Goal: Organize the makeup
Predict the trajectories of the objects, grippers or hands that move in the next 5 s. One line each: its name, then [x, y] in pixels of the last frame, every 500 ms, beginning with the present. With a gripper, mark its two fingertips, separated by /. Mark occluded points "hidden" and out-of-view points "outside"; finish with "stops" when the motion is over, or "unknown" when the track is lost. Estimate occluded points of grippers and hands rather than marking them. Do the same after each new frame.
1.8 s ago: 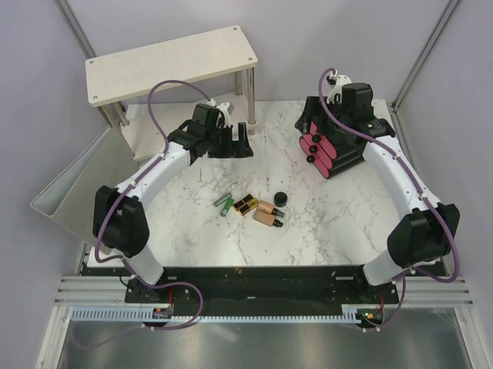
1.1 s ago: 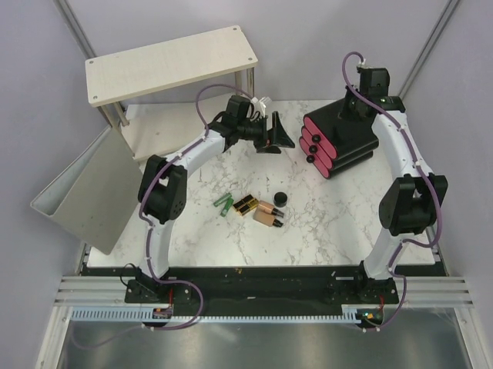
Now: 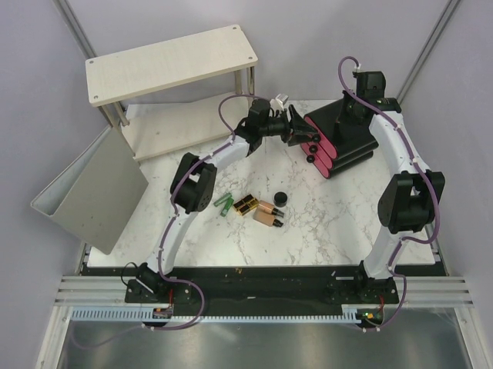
pink drawer with black knob: [330, 134] [330, 134] [330, 134] [326, 137] [318, 143] [312, 146] [310, 147] stops
robot's left gripper: [312, 140]/[318, 132] [317, 139]/[321, 133] [320, 142]/[323, 139] [315, 145]/[318, 142] [302, 155]/[306, 152] [295, 162]/[299, 160] [289, 169]/[298, 164] [284, 169]/[296, 166] [279, 167]/[291, 166] [247, 176]/[263, 182] [254, 190]/[266, 207]

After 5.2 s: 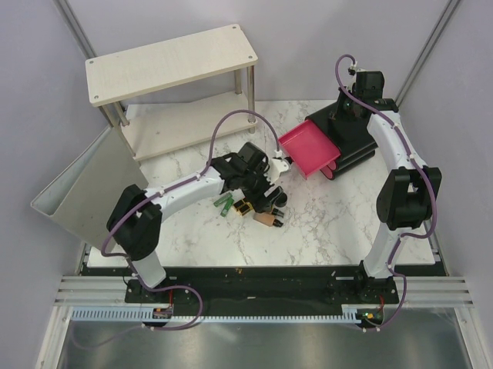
flat beige foundation bottle: [267, 219] [267, 219] [267, 219] [267, 219] [268, 220] hidden hidden hidden hidden hidden [311, 162]
robot's left gripper: [260, 193]/[270, 211] [261, 213]/[269, 229] [261, 211]/[269, 228] [260, 210]/[268, 227] [259, 223]/[263, 230] [261, 212]/[265, 220] [304, 160]/[309, 168] [308, 152]/[313, 160] [309, 157]/[314, 164] [307, 156]/[317, 171] [306, 143]/[319, 162]

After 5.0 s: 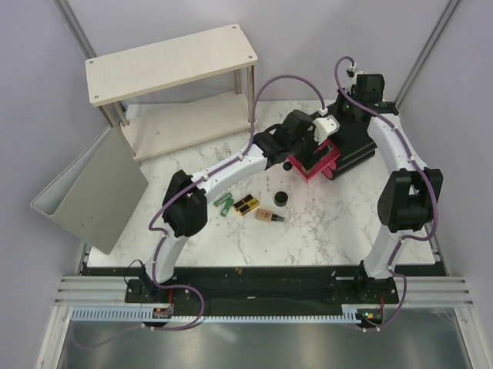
round beige foundation pump bottle: [270, 216] [270, 215] [270, 215] hidden [267, 216] hidden hidden hidden hidden hidden [299, 153]
robot's left gripper: [306, 143]/[319, 162] [273, 165]/[284, 189] [273, 201]/[279, 221] [266, 209]/[273, 226] [265, 217]/[269, 224] [261, 198]/[266, 207] [291, 144]/[298, 152] [293, 138]/[301, 145] [301, 141]/[308, 148] [301, 143]/[313, 154] [298, 133]/[315, 148]

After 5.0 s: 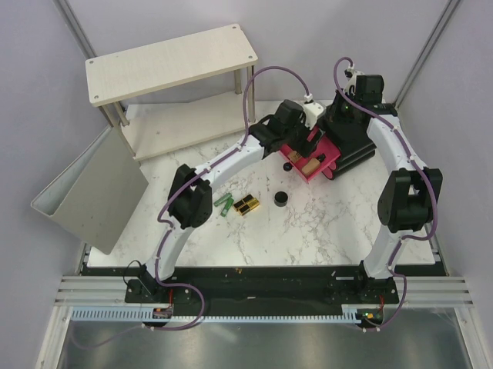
pink drawer with black knob: [308, 150] [308, 150] [308, 150] [308, 150] [309, 149] [313, 147] [320, 141] [326, 137] [330, 135] stops
flat beige foundation bottle: [313, 165] [313, 165] [313, 165] [313, 165] [313, 164] [317, 160] [325, 153] [333, 148] hidden hidden hidden
robot's left gripper: [298, 135]/[315, 150] [271, 135]/[290, 153] [268, 164]/[283, 181] [282, 159]/[296, 174] [286, 164]/[294, 174] [288, 165]/[293, 170] [299, 151]/[304, 157] [308, 147]/[314, 152] [316, 142]/[322, 147] [320, 140]/[326, 144] [316, 133]/[332, 145]

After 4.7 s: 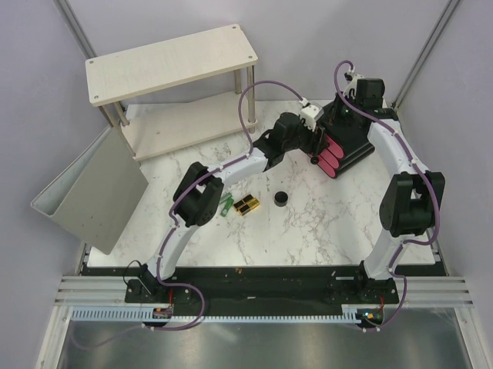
pink drawer with black knob: [328, 145] [328, 145] [328, 145] [328, 145] [328, 145] [328, 145] [328, 145] [325, 147] [316, 154] [313, 156] [310, 157]
robot's left gripper: [318, 137]/[330, 145] [312, 131]/[328, 145] [306, 148]/[317, 160] [312, 147]/[323, 159] [315, 146]/[325, 156] [317, 147]/[324, 153] [319, 151]/[321, 152] [315, 152]/[318, 155] [298, 163]/[302, 167] [291, 169]/[295, 174] [282, 164]/[294, 177]

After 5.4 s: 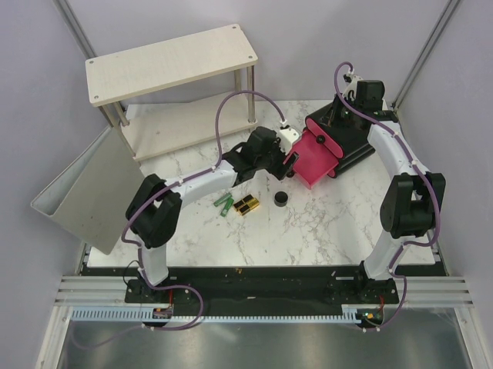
black and gold lipstick: [248, 207] [248, 207] [248, 207] [248, 207] [248, 207] [248, 207] [248, 206] [251, 199] [254, 193] hidden [307, 153]
robot's left gripper: [277, 155]/[291, 169] [252, 184]/[266, 199] [255, 198]/[265, 211] [254, 203]/[264, 215] [253, 200]/[263, 211] [249, 199]/[259, 210] [252, 205]/[253, 206] [256, 196]/[259, 198] [259, 187]/[262, 190] [273, 158]/[277, 161] [306, 137]/[310, 140]
robot's right gripper: [321, 122]/[321, 122] [320, 122]/[320, 122] [319, 122]/[319, 122] [319, 122]/[319, 122] [319, 122]/[319, 122] [318, 122]/[318, 122] [312, 136]/[312, 136] [312, 137]/[312, 137] [305, 137]/[305, 137] [326, 113]/[326, 113] [343, 121]/[343, 121]

